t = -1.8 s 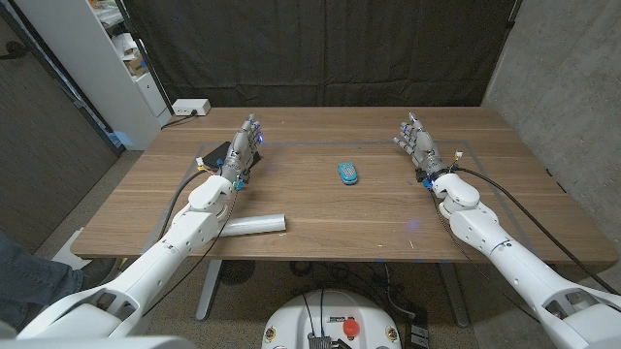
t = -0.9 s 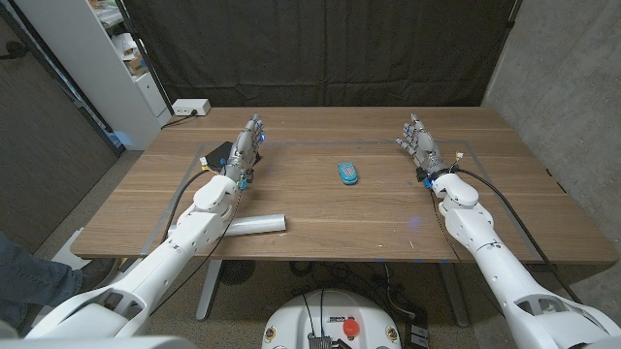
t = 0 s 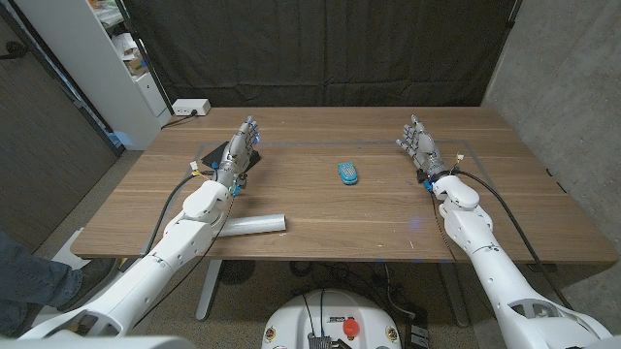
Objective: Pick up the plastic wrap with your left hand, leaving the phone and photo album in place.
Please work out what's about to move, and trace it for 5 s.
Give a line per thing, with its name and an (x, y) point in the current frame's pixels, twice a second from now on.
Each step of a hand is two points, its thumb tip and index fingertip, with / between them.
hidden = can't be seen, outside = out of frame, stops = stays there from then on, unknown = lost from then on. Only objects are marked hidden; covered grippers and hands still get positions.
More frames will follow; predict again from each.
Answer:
left robot hand: (250, 117)/(254, 122) (248, 118)/(253, 123) (246, 120)/(251, 124) (243, 121)/(248, 124) (242, 123)/(247, 125) (243, 125)/(247, 126) (243, 127)/(248, 128) (245, 130)/(248, 130) stops
right robot hand: (413, 115)/(406, 126) (415, 116)/(408, 126) (416, 116)/(408, 126) (416, 115)/(408, 126) (416, 115)/(407, 125) (415, 115)/(406, 125) (417, 115)/(408, 125) (420, 115)/(412, 124) (423, 115)/(415, 124) stops

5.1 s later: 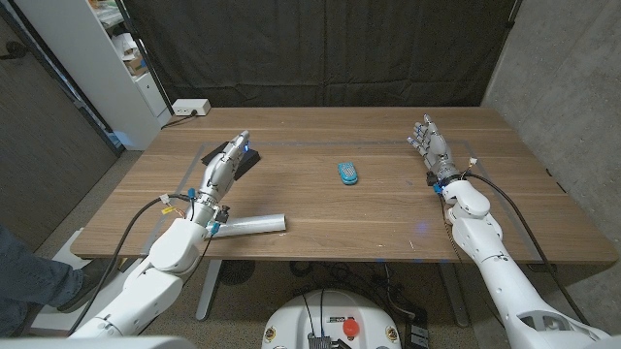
left robot hand: (244, 135)/(247, 132) (241, 142)/(244, 137) (237, 149)/(241, 140) (234, 152)/(237, 141) (237, 158)/(236, 143) (239, 164)/(234, 146) (238, 168)/(231, 149) (237, 173)/(228, 152) (239, 180)/(226, 156) (242, 188)/(224, 161) (244, 195)/(224, 165)

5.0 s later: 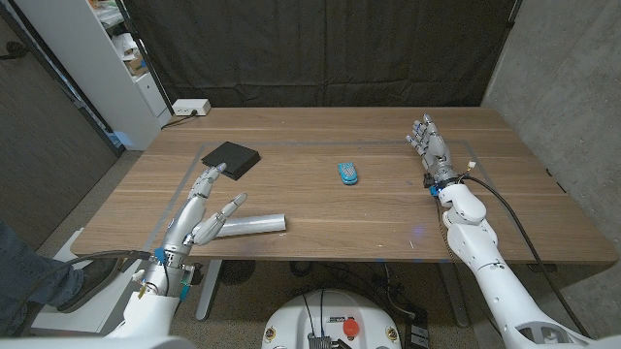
left robot hand: (244, 195)/(224, 165) (247, 198)/(225, 167) (251, 204)/(224, 167) (251, 206)/(223, 170) (250, 209)/(222, 173) (250, 212)/(222, 176) (251, 215)/(225, 179) (251, 219)/(227, 184) (251, 224)/(229, 189) (252, 226)/(231, 193) (255, 228)/(234, 196)

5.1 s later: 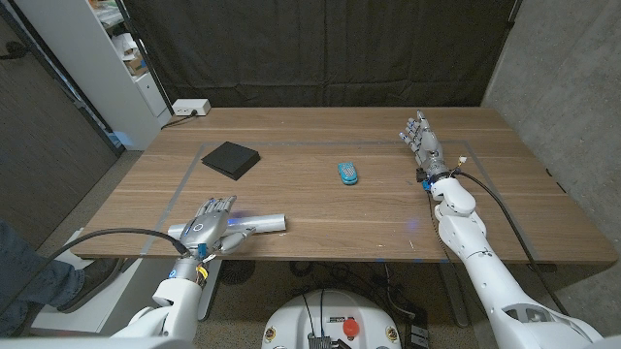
plastic wrap roll: (227, 228) (227, 228) (227, 228) (227, 228) (227, 228) (224, 229) (220, 230) (214, 232) stops
left robot hand: (255, 229)/(235, 197) (256, 233)/(238, 201) (257, 234)/(239, 203) (257, 235)/(240, 205) (258, 236)/(241, 207) stops

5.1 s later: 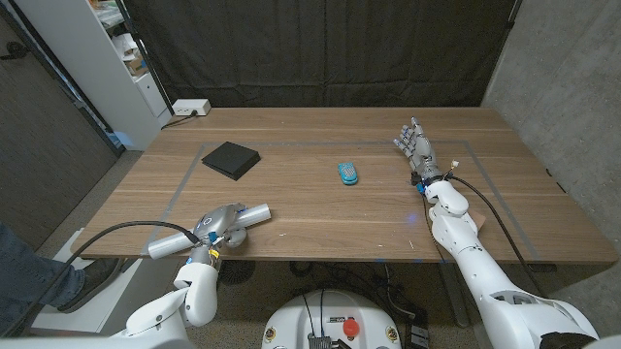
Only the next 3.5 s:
plastic wrap roll: (210, 231) (210, 231) (210, 232) (209, 228) (207, 223) (205, 217) (204, 212) (201, 205)
left robot hand: (244, 227)/(244, 207) (244, 227)/(246, 207) (244, 227)/(246, 207) (244, 224)/(246, 204) (243, 220)/(246, 198) (243, 217)/(246, 192) (242, 211)/(245, 186) (240, 204)/(244, 180)

